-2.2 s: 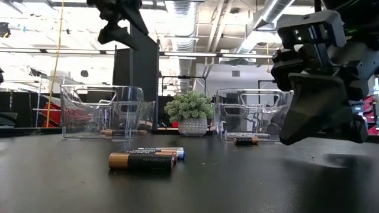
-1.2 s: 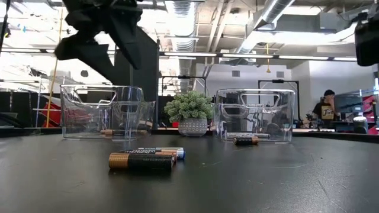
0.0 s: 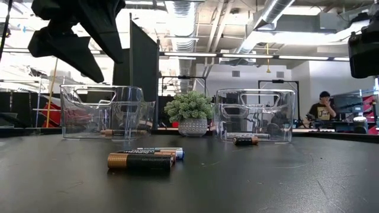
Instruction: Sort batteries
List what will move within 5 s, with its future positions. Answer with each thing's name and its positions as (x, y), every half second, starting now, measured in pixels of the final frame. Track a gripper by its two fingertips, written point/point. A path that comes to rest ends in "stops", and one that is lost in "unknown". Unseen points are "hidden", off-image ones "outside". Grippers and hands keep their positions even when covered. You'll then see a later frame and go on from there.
black and copper battery: (246, 141) (246, 141) (246, 141) (246, 141) (246, 141) (246, 141) (245, 141) (245, 141) (246, 141) (248, 141) (254, 141)
left gripper: (120, 63)/(101, 82) (123, 63)/(104, 82) (123, 63)/(108, 79) (112, 63)/(107, 73) (88, 71)/(85, 74) (66, 80)/(63, 82) (58, 89)/(56, 91) (58, 91)/(57, 93) (61, 92)/(59, 95) (64, 93)/(61, 96) (66, 92)/(63, 94)
right gripper: outside outside outside outside (348, 82)/(366, 104) (288, 147)/(322, 149) (245, 147)/(281, 146) (228, 145)/(260, 143) (232, 145)/(266, 143) (237, 144)/(271, 143) (246, 144)/(274, 144)

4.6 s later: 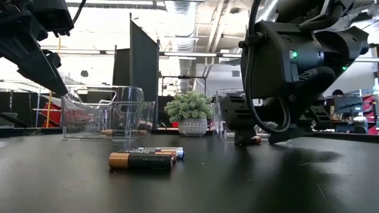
black and copper battery: (249, 141) (256, 141) (255, 141) (255, 141) (255, 141) (256, 141) (256, 141) (259, 143) (235, 138) hidden hidden
left gripper: (65, 92)/(62, 95) (66, 92)/(63, 94) (67, 91)/(64, 93) (67, 91)/(64, 93) (67, 91)/(65, 92) (58, 86)/(63, 93) (41, 79)/(60, 95) (41, 79)/(60, 95) (41, 79)/(60, 95) (55, 59)/(59, 73) (69, 40)/(59, 52)
right gripper: (237, 144)/(271, 143) (248, 144)/(274, 144) (254, 146)/(282, 144) (255, 146)/(283, 145) (246, 142)/(274, 144) (244, 140)/(266, 143) (251, 144)/(262, 144) (259, 147)/(269, 147) (242, 141)/(250, 141) (198, 110)/(204, 110) (154, 79)/(159, 79)

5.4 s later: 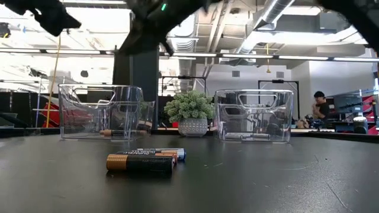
black and copper battery: hidden (118, 114) (122, 129) (121, 134) stops
left gripper: (80, 25)/(58, 34) (81, 21)/(56, 34) (82, 23)/(55, 35) (82, 27)/(54, 37) (81, 31)/(53, 39) (81, 31)/(53, 39) (81, 34)/(54, 40) (81, 40)/(54, 41) stops
right gripper: (118, 54)/(122, 54) (115, 115)/(120, 114) (118, 126)/(128, 125) (135, 96)/(143, 98) (155, 56)/(161, 61) (180, 41)/(188, 50) (201, 53)/(209, 62) (185, 108)/(193, 107) (163, 128)/(172, 125) (158, 134)/(162, 130) (162, 137)/(156, 132)

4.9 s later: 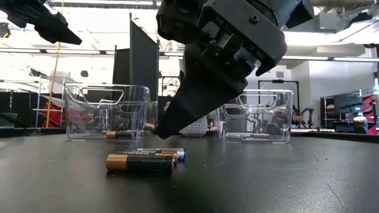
silver and blue battery: (161, 154) (161, 154) (161, 154) (161, 154) (161, 154) (160, 154) (160, 153) (167, 150) (191, 145) (195, 142) (194, 140)
right gripper: (162, 137)/(156, 132) (164, 139)/(158, 133) (173, 145)/(169, 140) (170, 145)/(168, 140) (171, 146)/(168, 141) (165, 155)/(165, 150) (161, 154)/(162, 149) (168, 143)/(169, 140) (190, 122)/(189, 119) (196, 112)/(195, 110) (183, 136)/(184, 132)

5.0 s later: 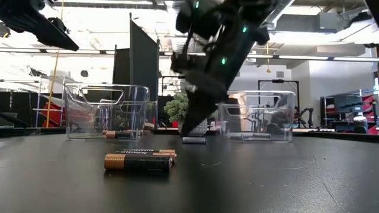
silver and blue battery: (194, 140) (194, 140) (194, 141) (193, 120) (214, 81) (245, 86) (254, 113) (251, 131) (250, 135) stops
left gripper: (78, 49)/(52, 45) (75, 53)/(50, 47) (74, 55)/(49, 48) stops
right gripper: (183, 135)/(184, 131) (187, 143)/(189, 140) (187, 145)/(188, 142) (186, 123)/(188, 120) (207, 84)/(208, 82) (241, 89)/(243, 87) (252, 112)/(254, 110) (248, 124)/(250, 120) (249, 101)/(252, 99) (249, 41)/(253, 43) (234, 11)/(238, 13)

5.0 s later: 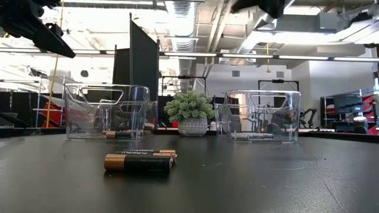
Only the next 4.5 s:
black and copper battery: (138, 163) (138, 163) (138, 163) (138, 163) (138, 163) (138, 163) (135, 164) (131, 165) stops
left gripper: (74, 56)/(47, 50) (72, 57)/(43, 53) (83, 59)/(52, 56) (132, 75)/(102, 72) (165, 88)/(162, 106) (127, 143)/(143, 140) (104, 169)/(130, 155) (112, 174)/(133, 161) (121, 175)/(136, 162) (129, 174)/(139, 161)
right gripper: (232, 10)/(237, 12) (248, 68)/(244, 58) (304, 82)/(306, 77) (347, 125)/(345, 114) (365, 142)/(368, 131) (362, 137)/(375, 131) stops

